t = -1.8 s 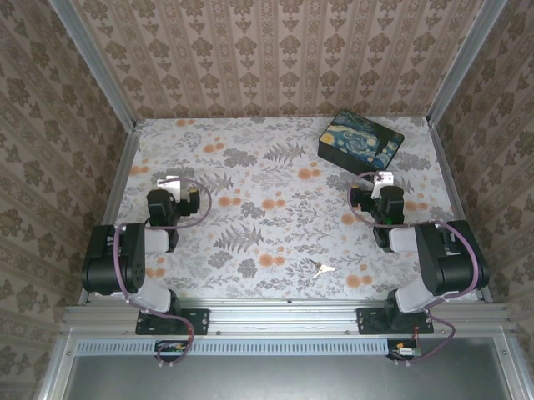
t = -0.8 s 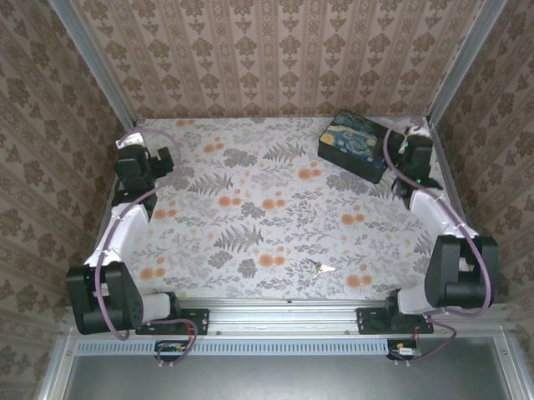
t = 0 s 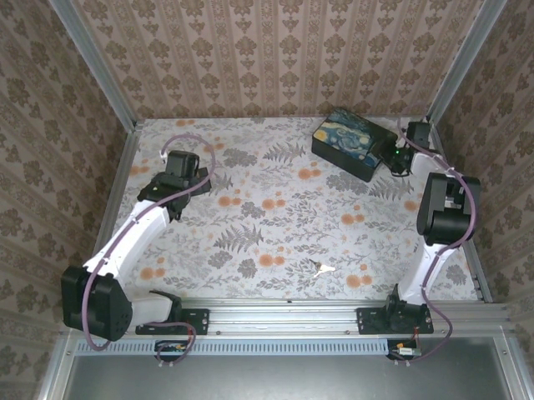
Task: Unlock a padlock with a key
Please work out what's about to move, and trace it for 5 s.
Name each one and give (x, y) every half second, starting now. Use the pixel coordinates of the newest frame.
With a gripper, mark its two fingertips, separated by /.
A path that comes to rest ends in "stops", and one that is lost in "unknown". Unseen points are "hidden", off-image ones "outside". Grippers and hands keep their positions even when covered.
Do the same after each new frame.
Starry Night patterned box: (354, 143) (305, 165) (301, 167) (281, 178) (254, 194) (252, 196) (252, 196) (254, 186) (255, 176) stops
small metal padlock: hidden hidden hidden hidden hidden (279, 207) (279, 207) (276, 201) (273, 196) stops
robot's left gripper: (167, 183)/(198, 174) (176, 176)/(207, 168) (184, 180)/(214, 173) (185, 181)/(215, 174) (192, 184)/(222, 176) (219, 210)/(247, 204) (216, 225)/(242, 213) (210, 199)/(233, 188) (201, 209)/(228, 202) (213, 230)/(240, 225) (215, 230)/(241, 225)
robot's right gripper: (375, 151)/(384, 158) (295, 191)/(310, 196) (323, 160)/(338, 164) (301, 180)/(313, 182) (263, 208)/(277, 210) (298, 218)/(314, 220) (302, 220)/(318, 222) (312, 231)/(326, 232) (317, 254)/(329, 255) (311, 255)/(322, 256) (312, 260)/(322, 260)

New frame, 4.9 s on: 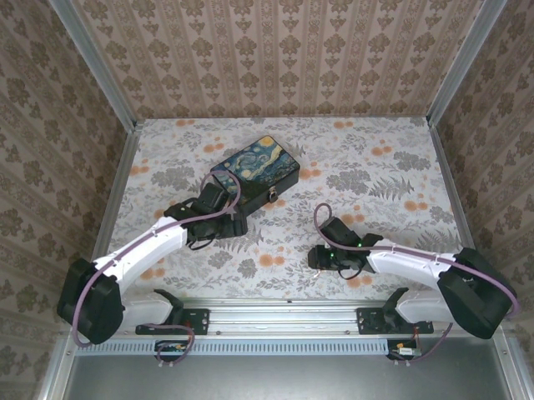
robot's left gripper: (215, 230)/(241, 225) (215, 230)/(241, 225) (214, 230)/(241, 225) (217, 230)/(244, 225) (242, 240)/(267, 237) (249, 239)/(273, 238) (248, 239)/(273, 238) (243, 234)/(267, 232) stops

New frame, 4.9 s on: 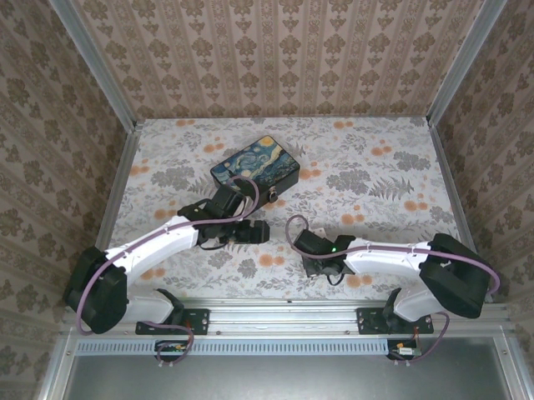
small silver keys on ring: (320, 269) (318, 268) (315, 260) (302, 246) (276, 231) (270, 233) (270, 232) (269, 228) (266, 220) (264, 212) (264, 208)
robot's left gripper: (242, 235)/(266, 234) (246, 236)/(269, 235) (262, 246)/(279, 243) (265, 246)/(276, 227) (272, 240)/(278, 219) (274, 234)/(277, 215) (272, 229)/(274, 216) (272, 225)/(273, 217) (270, 220)/(270, 219) (263, 208)/(263, 208) (260, 196)/(260, 196)
robot's right gripper: (314, 260)/(315, 260) (315, 256)/(315, 256) (315, 251)/(315, 251) (301, 237)/(301, 237) (275, 224)/(275, 224) (271, 225)/(271, 225) (271, 225)/(271, 225) (271, 225)/(271, 225) (271, 224)/(273, 224) (277, 221)/(286, 222) (267, 215)/(273, 217)

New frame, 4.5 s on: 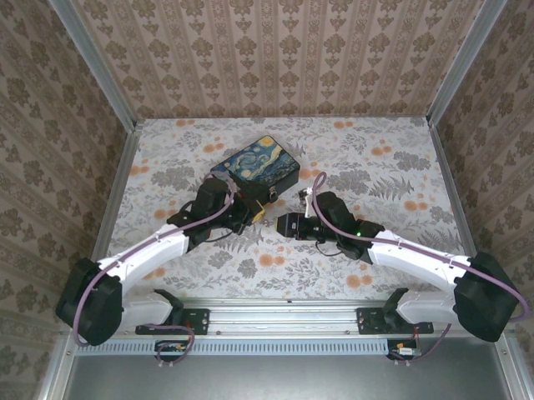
small silver keys on ring: (264, 212) (264, 208) (265, 204) (265, 199) (266, 199) (266, 199) (266, 198) (268, 198) hidden hidden hidden
robot's left gripper: (263, 208)/(263, 208) (260, 196)/(260, 196) (260, 194)/(260, 194) (260, 192)/(260, 192) (262, 190)/(262, 190) (262, 191)/(262, 191) (262, 192)/(262, 192) (257, 197)/(263, 190) (253, 198)/(263, 192) (250, 215)/(267, 211) (259, 206)/(280, 200)
robot's right gripper: (277, 221)/(286, 222) (267, 215)/(273, 217) (259, 212)/(264, 215) (259, 208)/(263, 211) (260, 204)/(263, 206) (259, 204)/(261, 206) (262, 204)/(263, 205) (270, 205)/(270, 205) (273, 217)/(273, 217) (293, 215)/(293, 215) (314, 219)/(314, 219)

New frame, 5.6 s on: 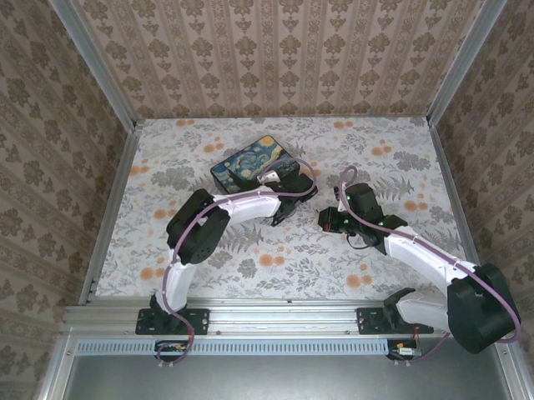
robot's left gripper: (268, 203)/(284, 195) (268, 200)/(280, 193) (270, 198)/(279, 193) (270, 201)/(276, 198) (272, 200)/(279, 196) (266, 211)/(285, 206) (266, 202)/(281, 196) (263, 200)/(276, 194) (268, 199)/(278, 194) (266, 200)/(277, 194) (264, 200)/(271, 197)
robot's right gripper: (320, 216)/(320, 216) (319, 218)/(319, 218) (318, 219)/(318, 219) (316, 221)/(316, 221) (307, 228)/(307, 228) (310, 228)/(310, 228) stops

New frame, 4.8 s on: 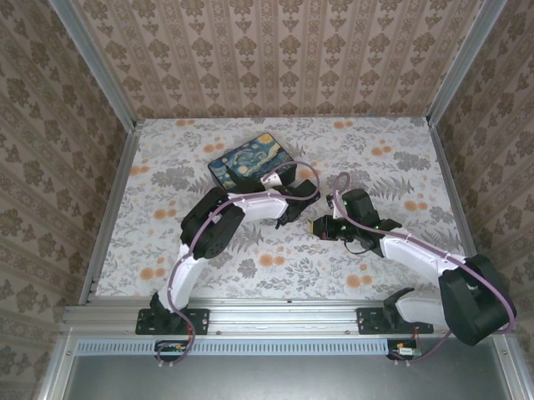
Starry Night patterned box: (252, 171) (250, 171) (256, 171) (261, 171) (264, 170) (263, 166) (261, 164) (261, 164) (260, 164) (259, 168) (261, 176)
robot's left gripper: (267, 198)/(273, 195) (262, 204)/(269, 202) (271, 204)/(277, 202) (273, 201)/(278, 199) (270, 200)/(286, 197) (267, 195)/(285, 192) (264, 191)/(278, 187) (264, 189)/(273, 187) (261, 191)/(268, 189) (255, 198)/(262, 198) (258, 196)/(265, 196)

